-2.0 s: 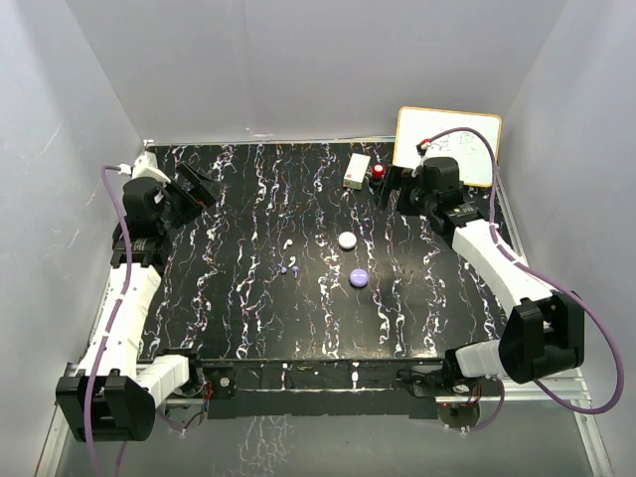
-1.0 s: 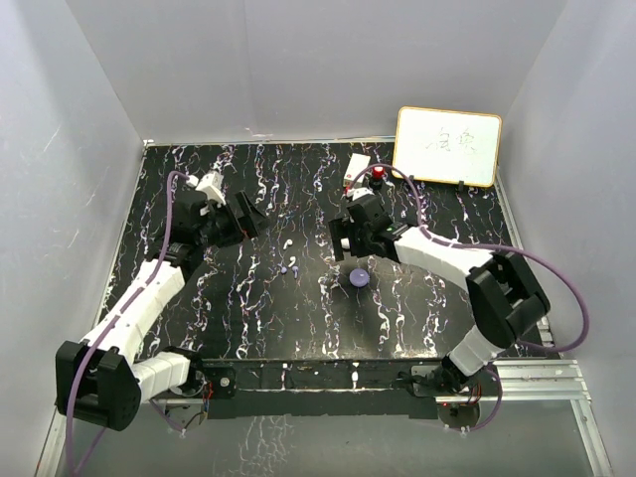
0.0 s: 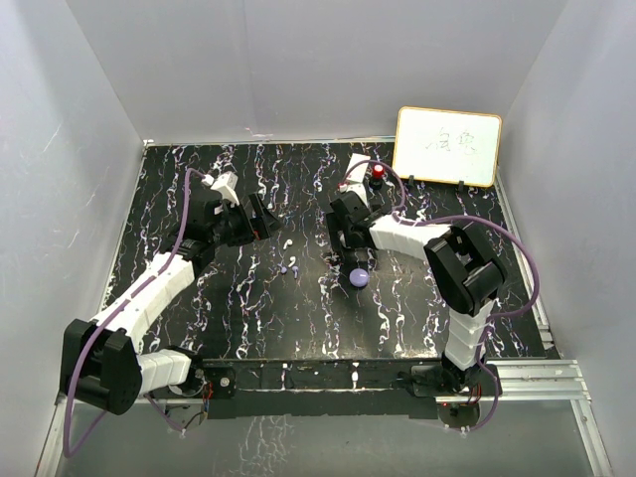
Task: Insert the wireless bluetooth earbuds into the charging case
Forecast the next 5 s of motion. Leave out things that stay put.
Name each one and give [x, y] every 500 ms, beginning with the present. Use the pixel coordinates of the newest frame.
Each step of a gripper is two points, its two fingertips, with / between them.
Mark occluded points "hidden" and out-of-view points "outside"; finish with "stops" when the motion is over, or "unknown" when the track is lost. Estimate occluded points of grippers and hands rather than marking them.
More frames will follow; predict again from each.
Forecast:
white round charging case: [347, 240] hidden hidden hidden hidden hidden [326, 229] [316, 234] stops
robot's left gripper: [256, 232]/[282, 224] [260, 234]/[286, 227] [261, 236]/[288, 230] [261, 236]/[288, 230] [263, 235]/[290, 229] [284, 240]/[305, 236] [299, 234]/[309, 231] [305, 231]/[315, 228] [310, 235]/[316, 233] stops
robot's right gripper: [341, 243]/[374, 238] [355, 240]/[388, 236] [355, 245]/[383, 241] [356, 244]/[376, 242] [356, 240]/[371, 237] [337, 235]/[350, 227] [321, 240]/[330, 229] [314, 244]/[323, 233] stops

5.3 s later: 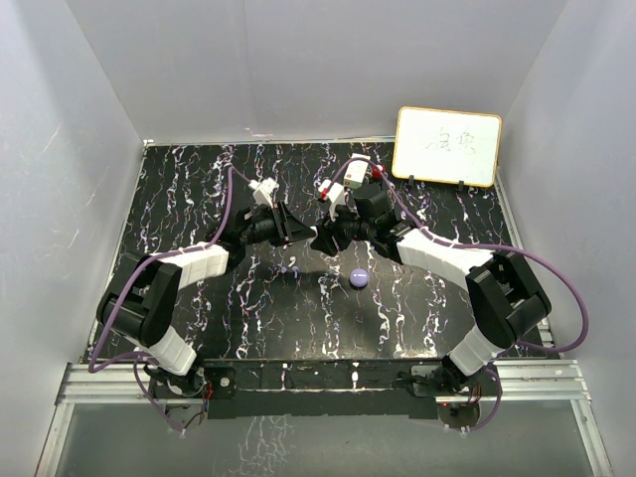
robot's left gripper: [311, 235]/[315, 233] [310, 235]/[314, 233] [310, 235]/[313, 234] [306, 233]/[309, 232] [302, 235]/[305, 234] [303, 228]/[306, 227] [303, 227]/[306, 227] [306, 227]/[309, 226] [310, 224]/[311, 223] [310, 224]/[311, 222] [304, 225]/[306, 223]
robot's right gripper: [311, 244]/[320, 232] [312, 245]/[320, 233] [309, 248]/[324, 228] [320, 229]/[341, 211] [318, 223]/[337, 218] [314, 233]/[333, 231] [312, 235]/[330, 235] [312, 235]/[331, 235] [313, 232]/[332, 231] [309, 223]/[328, 223] [310, 213]/[332, 218]

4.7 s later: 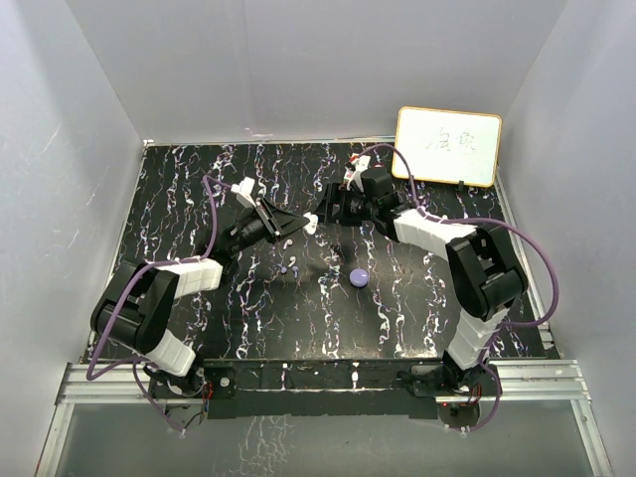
white round charging case: [310, 224] [303, 226] [296, 229] [292, 232] [290, 231] [290, 231] [290, 231] [290, 228] [290, 225] [289, 221] [290, 219]
robot's left gripper: [308, 221]/[309, 220] [296, 227]/[297, 224] [290, 229]/[292, 226] [285, 231]/[287, 228] [285, 230]/[287, 227] [285, 231]/[287, 228] [285, 231]/[287, 228] [285, 230]/[287, 226] [287, 222]/[288, 219] [287, 221]/[288, 218] [287, 217]/[287, 213]
robot's right gripper: [308, 219]/[329, 220] [312, 215]/[335, 220] [316, 213]/[340, 216] [302, 227]/[328, 226] [300, 235]/[326, 234] [301, 233]/[327, 231] [298, 231]/[324, 229] [295, 236]/[321, 234] [293, 237]/[319, 235] [293, 234]/[318, 232] [291, 232]/[317, 230]

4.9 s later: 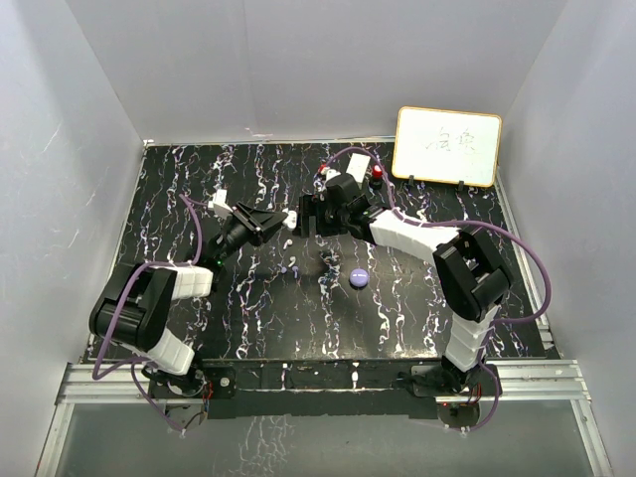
white round charging case: [290, 220] [288, 222] [285, 227] [278, 225] [275, 224] [276, 224] [278, 223] [281, 223] stops
robot's left gripper: [287, 217]/[288, 214] [285, 218]/[285, 215] [283, 225]/[282, 221] [272, 225]/[271, 221] [270, 222]/[269, 218] [270, 223]/[271, 219] [277, 222]/[277, 219] stops
robot's right gripper: [292, 232]/[317, 231] [290, 231]/[315, 229] [291, 230]/[317, 229] [290, 222]/[315, 219] [293, 225]/[319, 221] [288, 224]/[306, 224] [278, 224]/[291, 229] [280, 221]/[286, 224] stops

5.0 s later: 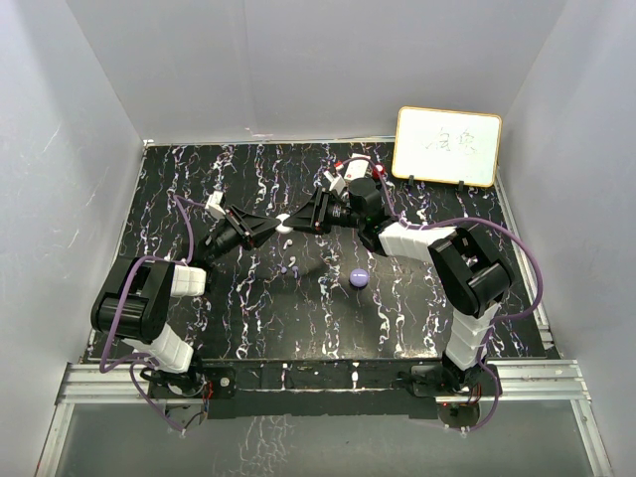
robot's right gripper: [284, 222]/[288, 225] [285, 222]/[288, 225] [285, 222]/[288, 224] [285, 221]/[288, 223] [287, 221]/[289, 223] [287, 220]/[290, 223] [286, 220]/[289, 223] [285, 220]/[289, 226] [291, 219]/[298, 228] [296, 222]/[308, 228] [288, 225]/[300, 229]

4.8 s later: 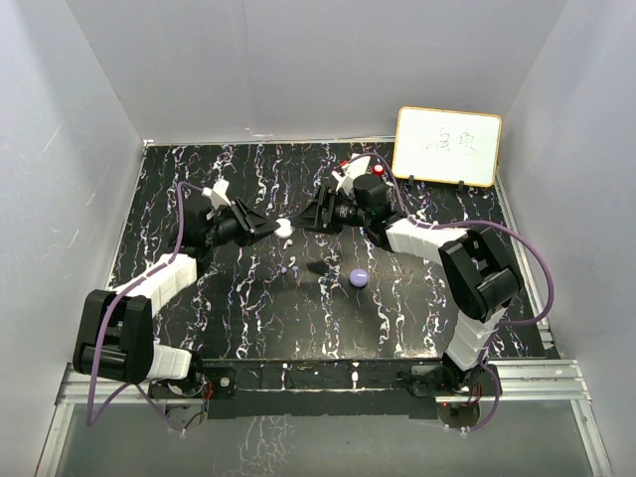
white round charging case: [283, 228] [283, 226] [283, 225] [284, 223] [283, 221] [277, 220] [271, 222] [271, 225] [269, 225] [265, 225] [260, 224]
robot's left gripper: [277, 228]/[279, 225] [278, 227]/[280, 225] [278, 224]/[280, 221] [282, 219]/[283, 216] [279, 219]/[281, 216] [267, 214]/[269, 212] [265, 219]/[266, 217] [264, 223]/[266, 221] [263, 223]/[264, 220] [260, 223]/[261, 220] [254, 222]/[255, 219]
robot's right gripper: [291, 223]/[304, 228] [286, 227]/[300, 231] [287, 226]/[301, 230] [289, 234]/[303, 238] [314, 225]/[334, 222] [307, 248]/[325, 242] [304, 248]/[322, 242] [300, 243]/[318, 238] [294, 249]/[310, 244] [291, 256]/[304, 251] [283, 246]/[297, 242]

